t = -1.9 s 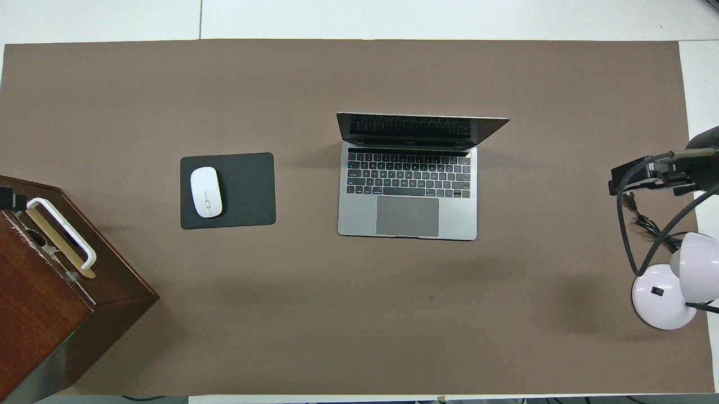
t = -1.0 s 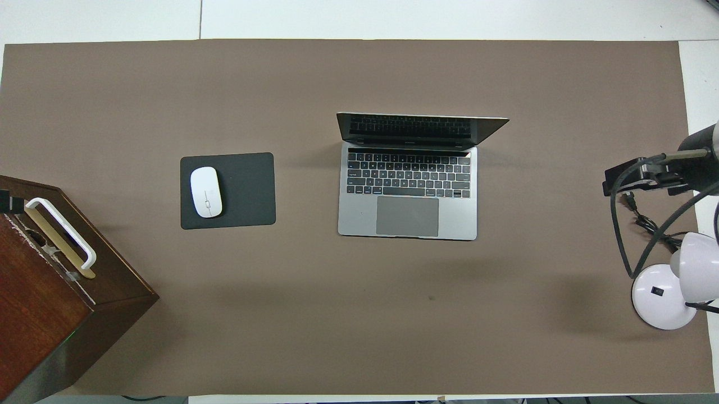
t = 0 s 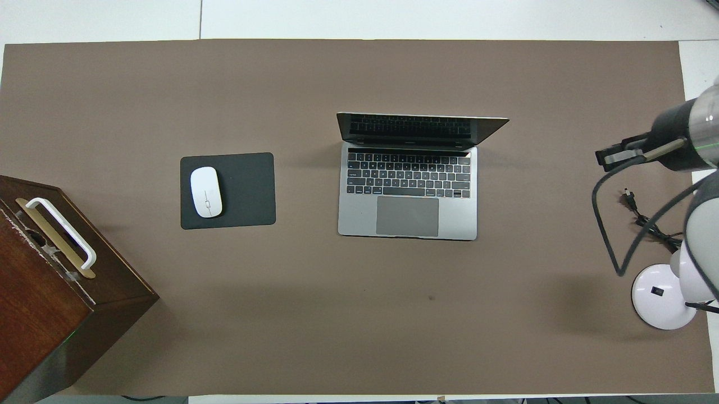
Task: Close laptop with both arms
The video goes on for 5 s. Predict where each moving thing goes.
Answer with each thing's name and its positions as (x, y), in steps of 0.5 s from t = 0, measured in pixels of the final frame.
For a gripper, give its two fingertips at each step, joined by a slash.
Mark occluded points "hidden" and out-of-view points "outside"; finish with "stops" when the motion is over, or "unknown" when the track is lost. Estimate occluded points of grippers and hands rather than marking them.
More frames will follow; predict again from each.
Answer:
robot's left gripper: outside outside (60, 205)/(60, 205) (162, 230)/(162, 230) (225, 235)/(225, 235) (276, 232)/(276, 232) (310, 228)/(310, 228) (330, 217)/(330, 217) (339, 207)/(338, 207) (342, 210)/(342, 210) (348, 214)/(348, 214)
robot's right gripper: (602, 157)/(602, 157) (559, 132)/(559, 132) (533, 105)/(532, 106) (501, 81)/(501, 81) (464, 91)/(463, 91) (447, 112)/(446, 113) (445, 117)/(445, 117) (445, 120)/(444, 120) (443, 123)/(442, 123) (437, 130)/(437, 130) (436, 137)/(436, 137)

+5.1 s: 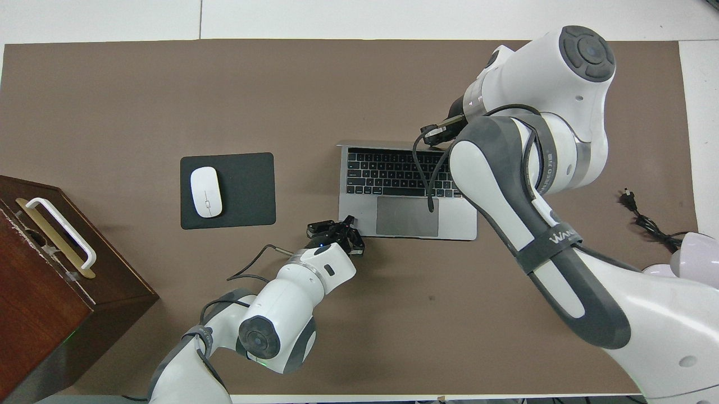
robot's right gripper: (432, 140)/(432, 140) (427, 153)/(426, 153) (421, 172)/(421, 172) (421, 180)/(421, 180) (424, 192)/(424, 192) (426, 201)/(426, 201) (426, 207)/(426, 207) (425, 211)/(425, 211) (426, 212)/(426, 212) (425, 206)/(424, 206) (429, 196)/(429, 196)

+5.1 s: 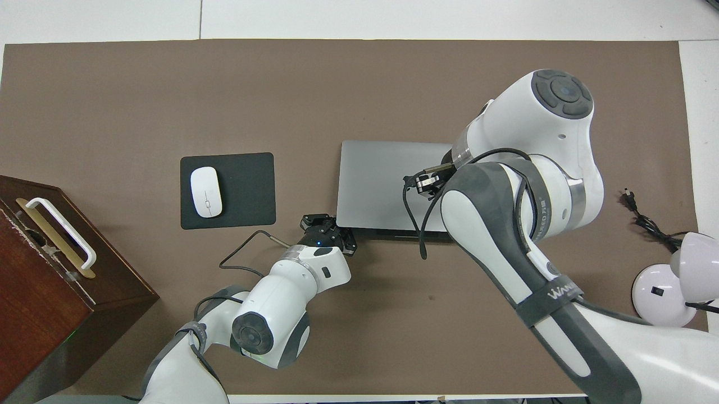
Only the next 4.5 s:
robot's left gripper: (344, 212)/(344, 212) (327, 216)/(326, 216) (286, 236)/(286, 236) (213, 248)/(213, 248) (156, 252)/(127, 243) (81, 247)/(23, 241) (52, 234)/outside (57, 214)/(0, 212) (50, 207)/outside (35, 203)/outside
robot's right gripper: (431, 195)/(431, 195) (437, 196)/(437, 196) (450, 196)/(444, 197) (501, 190)/(456, 199) (557, 192)/(500, 200) (594, 197)/(533, 206) (609, 176)/(551, 184) (611, 179)/(553, 188) (630, 179)/(569, 187) (675, 180)/(612, 183)

